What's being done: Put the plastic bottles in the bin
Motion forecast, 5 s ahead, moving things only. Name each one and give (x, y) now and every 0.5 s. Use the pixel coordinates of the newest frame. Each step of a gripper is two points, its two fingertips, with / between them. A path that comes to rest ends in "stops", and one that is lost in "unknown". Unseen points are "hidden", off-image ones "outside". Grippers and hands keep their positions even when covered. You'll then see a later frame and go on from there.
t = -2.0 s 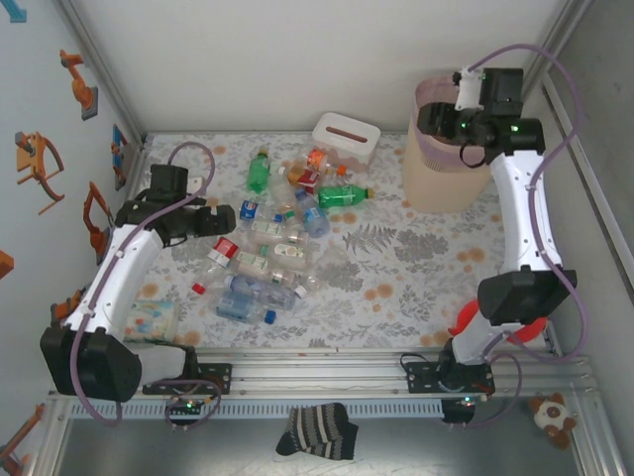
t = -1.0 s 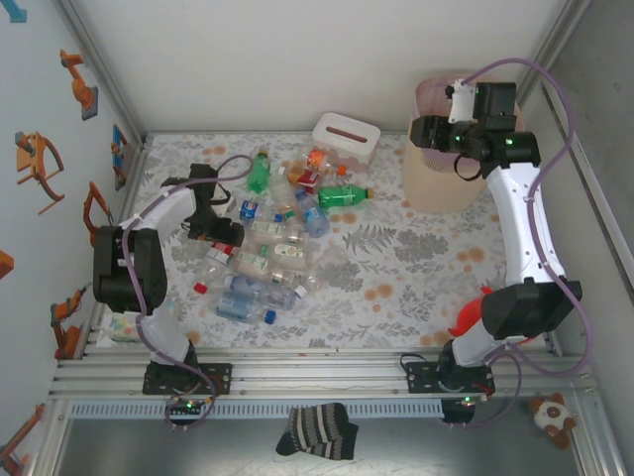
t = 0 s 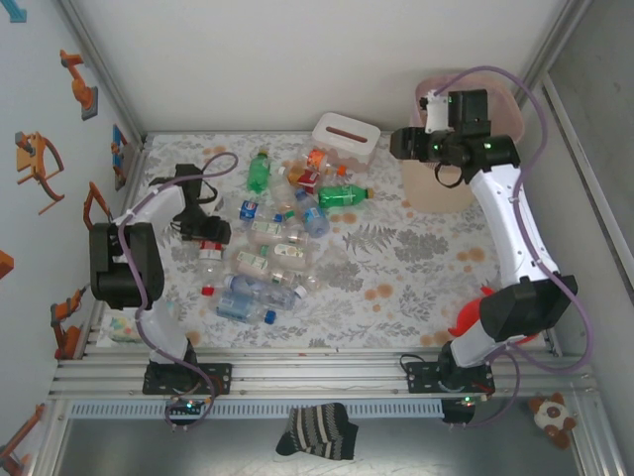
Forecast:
clear bottle with red label and red cap: (210, 259) (203, 232) (229, 210) (256, 188) (276, 177) (317, 161) (382, 138) (446, 116) hidden hidden (474, 142)
robot's left gripper: (204, 239)/(224, 242) (195, 215)/(213, 217) (203, 165)/(220, 165) (244, 152)/(259, 152) (256, 152)/(274, 153) (237, 153)/(260, 154) (236, 170)/(260, 170) (235, 169)/(260, 170) (237, 176)/(261, 177) (237, 176)/(261, 177) (236, 192)/(261, 192)
robot's right gripper: (393, 143)/(416, 143) (362, 156)/(382, 155) (292, 173)/(310, 168) (254, 186)/(272, 176) (256, 184)/(269, 176) (310, 148)/(326, 144) (417, 78)/(436, 80) (458, 85)/(480, 88) (464, 125)/(485, 125) (460, 132)/(488, 132) (466, 99)/(495, 103)

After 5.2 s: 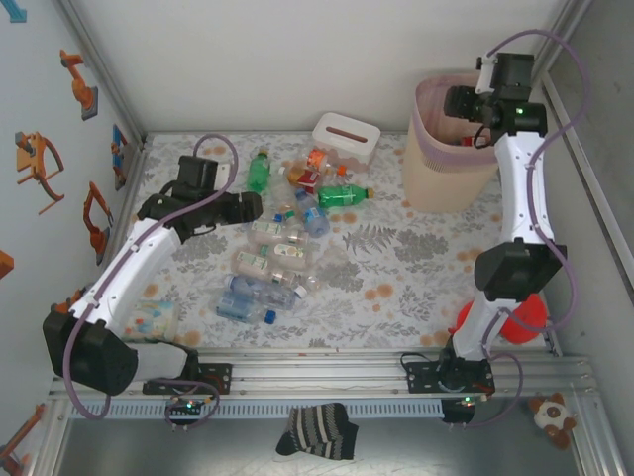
blue-label bottle with blue cap: (241, 308) (241, 308) (241, 308) (240, 310) (237, 312) (235, 283) (253, 233) (279, 190) (290, 180) (299, 168) (337, 132)
robot's left gripper: (230, 208)/(257, 206) (212, 268)/(235, 249) (213, 313)/(232, 287) (220, 319)/(235, 293) (222, 322)/(234, 303) (217, 291)/(227, 273) (236, 215)/(249, 205) (272, 175)/(283, 166) (281, 171)/(291, 162) (278, 172)/(292, 159) (262, 175)/(280, 159)
robot's right gripper: (452, 100)/(482, 103) (419, 121)/(447, 123) (414, 123)/(441, 125) (416, 120)/(443, 122) (414, 122)/(442, 123) (387, 137)/(411, 138) (321, 178)/(340, 174) (290, 191)/(309, 180) (277, 194)/(294, 183) (277, 193)/(291, 184) (315, 155)/(331, 151)

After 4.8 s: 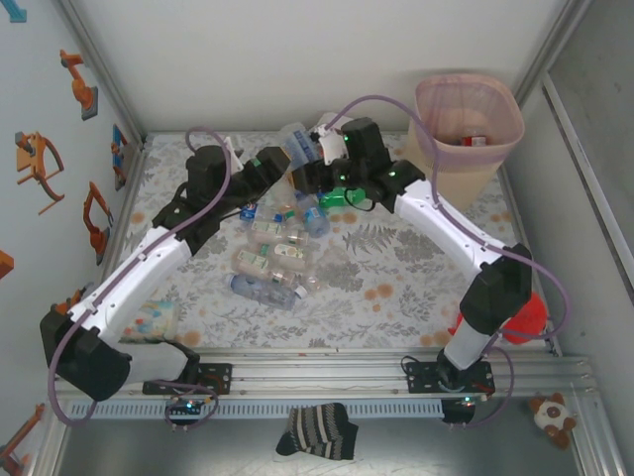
blue-label bottle with blue cap: (304, 159) (387, 92) (435, 96) (454, 109) (449, 128) (447, 136) (447, 136) hidden hidden hidden hidden
robot's left gripper: (270, 173)/(288, 158) (259, 182)/(277, 166) (258, 188)/(275, 173) (257, 192)/(275, 177) (256, 195)/(274, 180) (248, 201)/(270, 189) (229, 250)/(250, 234) (238, 289)/(255, 271) (242, 298)/(259, 278) (244, 300)/(259, 283) (237, 290)/(251, 275)
robot's right gripper: (292, 176)/(307, 170) (368, 103)/(386, 101) (430, 94)/(448, 97) (440, 121)/(458, 124) (437, 135)/(460, 139) (448, 111)/(474, 114) (443, 120)/(468, 125) (441, 124)/(467, 128) (440, 124)/(465, 129) (437, 125)/(462, 129) (415, 126)/(440, 127)

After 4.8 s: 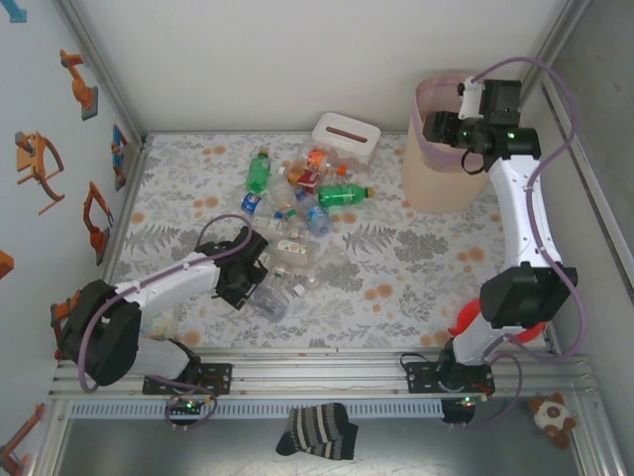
pale blue bottle with white cap: (259, 296) (250, 266) (266, 214) (289, 159) (307, 149) (346, 115) (395, 110) (445, 105) (454, 114) (456, 124) (460, 134)
robot's left gripper: (241, 297)/(255, 282) (235, 262)/(249, 248) (261, 197)/(273, 192) (290, 153)/(297, 156) (297, 152)/(304, 156) (266, 156)/(284, 158) (261, 169)/(281, 167) (262, 173)/(282, 170) (262, 179)/(281, 174) (257, 186)/(277, 179) (252, 191)/(279, 192)
robot's right gripper: (428, 125)/(453, 128) (381, 130)/(402, 130) (320, 166)/(334, 160) (300, 194)/(306, 179) (293, 191)/(298, 181) (331, 145)/(342, 139) (415, 109)/(432, 110) (443, 109)/(461, 112) (438, 130)/(455, 132) (435, 138)/(456, 141) (447, 113)/(472, 115)

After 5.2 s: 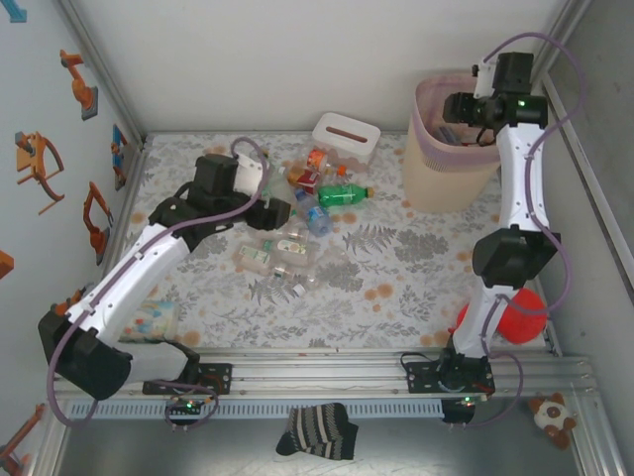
clear unlabelled bottle with white cap: (322, 269) (322, 269) (322, 269) (322, 269) (322, 269) (324, 271) (327, 263) (330, 243) (332, 218) (335, 193) (335, 188)
robot's left gripper: (262, 196)/(287, 209) (283, 220)/(296, 247) (317, 245)/(334, 268) (313, 255)/(333, 276) (314, 265)/(333, 284) (315, 273)/(331, 290) (317, 272)/(331, 286) (324, 233)/(341, 245) (330, 210)/(346, 222) (335, 194)/(351, 206) (337, 190)/(352, 201)
robot's right gripper: (449, 110)/(475, 112) (450, 119)/(476, 122) (453, 125)/(480, 128) (451, 125)/(478, 129) (450, 125)/(476, 129) (446, 125)/(472, 129) (438, 127)/(463, 130) (405, 139)/(428, 142) (359, 161)/(377, 161) (335, 174)/(352, 170) (325, 178)/(340, 174)

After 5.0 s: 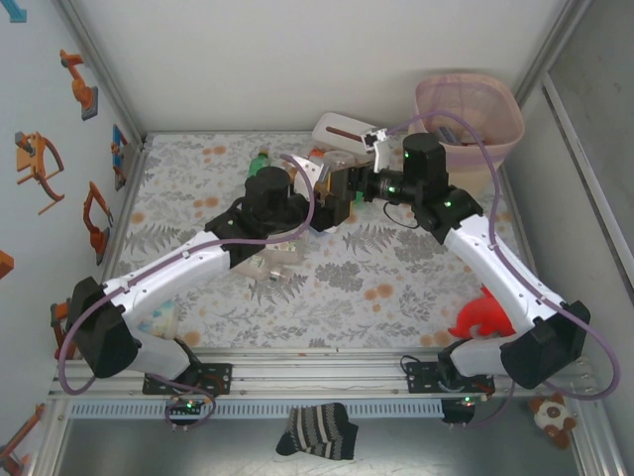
clear unlabelled bottle with white cap: (335, 188) (336, 186) (341, 175) (371, 139) (424, 95) (456, 84) (463, 99) (469, 116) (471, 127) (473, 133) hidden
robot's left gripper: (337, 190)/(352, 201) (336, 191)/(352, 203) (326, 186)/(346, 200) (312, 190)/(335, 203) (300, 194)/(325, 206) (299, 195)/(324, 207) (300, 198)/(325, 209) (300, 198)/(325, 209) (298, 198)/(323, 208) (288, 195)/(315, 202) (244, 210)/(271, 205)
robot's right gripper: (325, 178)/(340, 174) (325, 179)/(338, 175) (327, 170)/(343, 166) (353, 127)/(373, 125) (414, 76)/(438, 77) (461, 65)/(486, 68) (461, 95)/(483, 98) (458, 118)/(479, 121) (455, 120)/(483, 124) (471, 90)/(502, 94) (445, 107)/(475, 111)

